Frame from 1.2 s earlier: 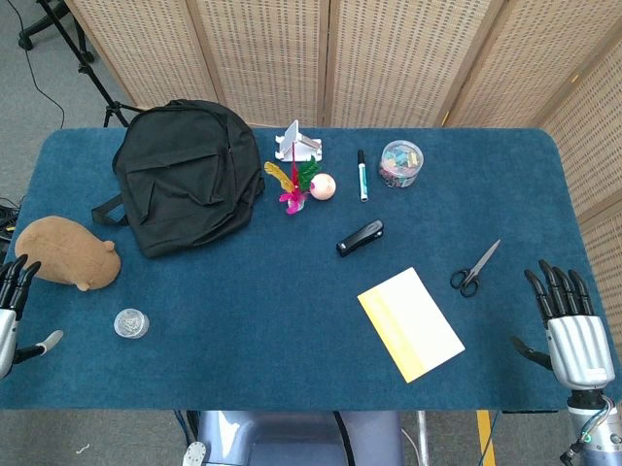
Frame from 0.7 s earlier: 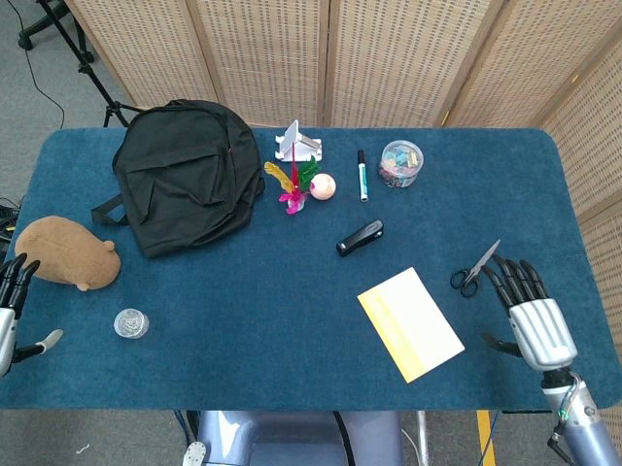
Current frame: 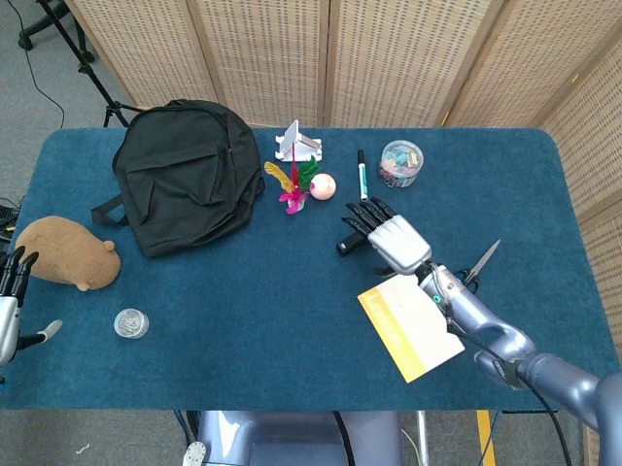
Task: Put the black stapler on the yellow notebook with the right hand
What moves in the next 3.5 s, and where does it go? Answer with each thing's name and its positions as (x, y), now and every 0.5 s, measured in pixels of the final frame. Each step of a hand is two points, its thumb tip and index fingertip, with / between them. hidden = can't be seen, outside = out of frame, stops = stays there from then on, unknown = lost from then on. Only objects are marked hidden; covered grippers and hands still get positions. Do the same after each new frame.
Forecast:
black stapler: (361, 238) (361, 238) (358, 235) (373, 257) (398, 293) (405, 315) (400, 321) (401, 323)
right robot hand: (376, 271)/(343, 219) (368, 251)/(347, 219) (364, 243)/(350, 218) (380, 265)/(366, 241) (406, 302)/(390, 278) (412, 324)/(394, 299) (409, 331)/(386, 301) (419, 339)/(382, 287)

